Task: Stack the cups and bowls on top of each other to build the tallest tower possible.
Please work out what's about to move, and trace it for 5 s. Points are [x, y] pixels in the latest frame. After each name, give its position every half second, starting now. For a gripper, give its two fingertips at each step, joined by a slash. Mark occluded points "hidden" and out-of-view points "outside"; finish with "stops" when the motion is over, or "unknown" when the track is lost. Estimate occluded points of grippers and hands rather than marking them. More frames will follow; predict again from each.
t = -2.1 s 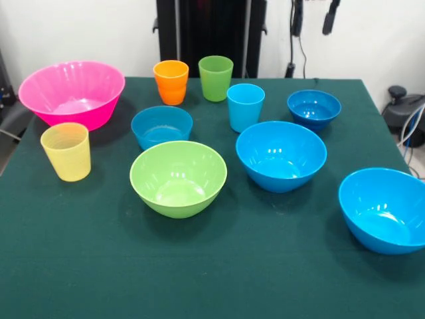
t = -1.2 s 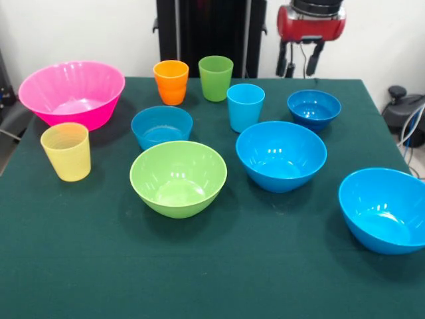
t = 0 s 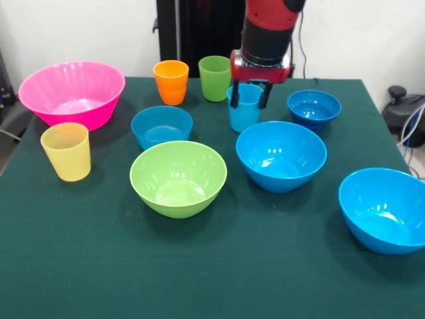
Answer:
blue cup: [245, 107] [246, 102] [252, 99] [252, 103] [251, 103] [251, 103] [252, 101] [251, 100] [248, 102] stops
gripper: [260, 109]/[240, 108] [260, 107]/[241, 105] [268, 102]/[249, 99] [284, 99]/[263, 96] [283, 94]/[262, 91] [278, 94]/[258, 90] [275, 94]/[257, 90] [278, 89]/[260, 85] [294, 78]/[275, 74] [291, 75]/[271, 71] [278, 95]/[258, 89]

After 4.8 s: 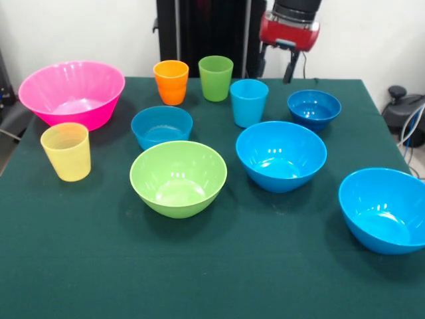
gripper: [285, 83]/[265, 78] [273, 105]/[252, 100] [268, 116]/[246, 110] [247, 125]/[227, 118] [233, 129]/[214, 122] [226, 129]/[207, 121] [219, 127]/[200, 119] [209, 129]/[191, 122] [206, 136]/[188, 129] [204, 137]/[186, 129] [192, 135]/[189, 134]

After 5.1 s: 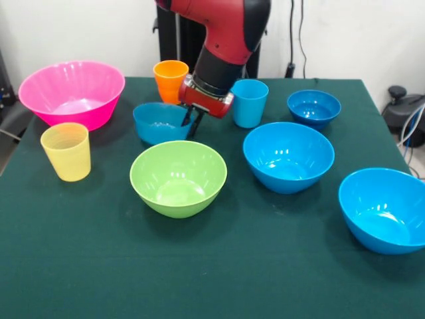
translucent blue bowl: [163, 124] [157, 124] [154, 127] [156, 130] [166, 135] [188, 143] [199, 148] [202, 150] [202, 153] [200, 157] [198, 161]
green bowl: [178, 179] [178, 179] [178, 179] [178, 179] [179, 180] [183, 186] [185, 191] [185, 193] [183, 197] [181, 203] [177, 209]
large blue bowl: [288, 158] [288, 158] [288, 158] [288, 158] [288, 158] [290, 158] [301, 161] [307, 161] [310, 160] stops
gripper: [188, 135]/[188, 135] [181, 141]/[181, 141] [176, 148]/[176, 148] [179, 150]/[179, 150] [194, 155]/[194, 155] [217, 162]/[217, 162] [226, 166]/[226, 166] [227, 171]/[227, 171] [227, 175]/[227, 175] [226, 180]/[226, 180] [222, 186]/[222, 186]

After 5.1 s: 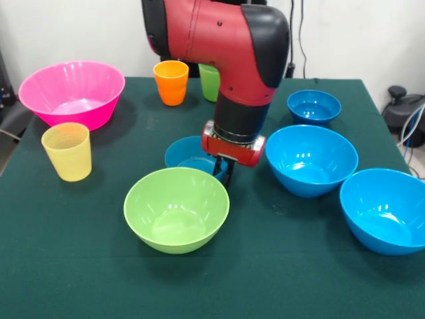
translucent blue bowl: [197, 162] [193, 169] [189, 179] [186, 189] [188, 188] [196, 183] [203, 179] [203, 179] [202, 177] [202, 169] [202, 165]
green bowl: [177, 210] [171, 220] [167, 235] [164, 248] stops
gripper: [221, 188]/[221, 188] [217, 196]/[217, 196] [215, 205]/[215, 205] [214, 217]/[214, 217] [217, 211]/[217, 211] [227, 197]/[227, 197] [233, 191]/[233, 191] [233, 192]/[233, 192] [232, 190]/[232, 190] [231, 178]/[231, 178] [237, 176]/[221, 172]

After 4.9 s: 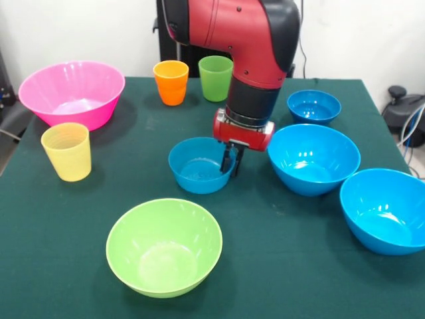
gripper: [232, 175]/[228, 174] [236, 175]/[215, 169] [239, 168]/[218, 162] [245, 150]/[225, 144] [253, 138]/[232, 131] [271, 127]/[250, 120] [285, 108]/[265, 101] [283, 95]/[264, 87] [278, 101]/[260, 94] [276, 114]/[258, 107] [274, 114]/[257, 107]

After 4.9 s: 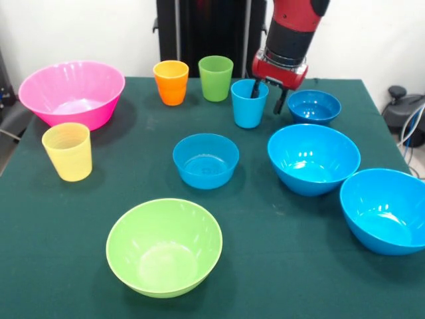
blue cup: [249, 103] [250, 99] [248, 99] [240, 106] [246, 112] [252, 108] [252, 120] [246, 127] [231, 127] [223, 129] [221, 136]
gripper: [275, 114]/[257, 107] [264, 110]/[264, 110] [261, 110]/[261, 110] [254, 119]/[254, 119] [261, 124]/[261, 124] [267, 121]/[267, 121] [270, 134]/[270, 134] [263, 142]/[263, 142] [249, 141]/[249, 141] [239, 144]/[239, 144] [238, 149]/[238, 149]

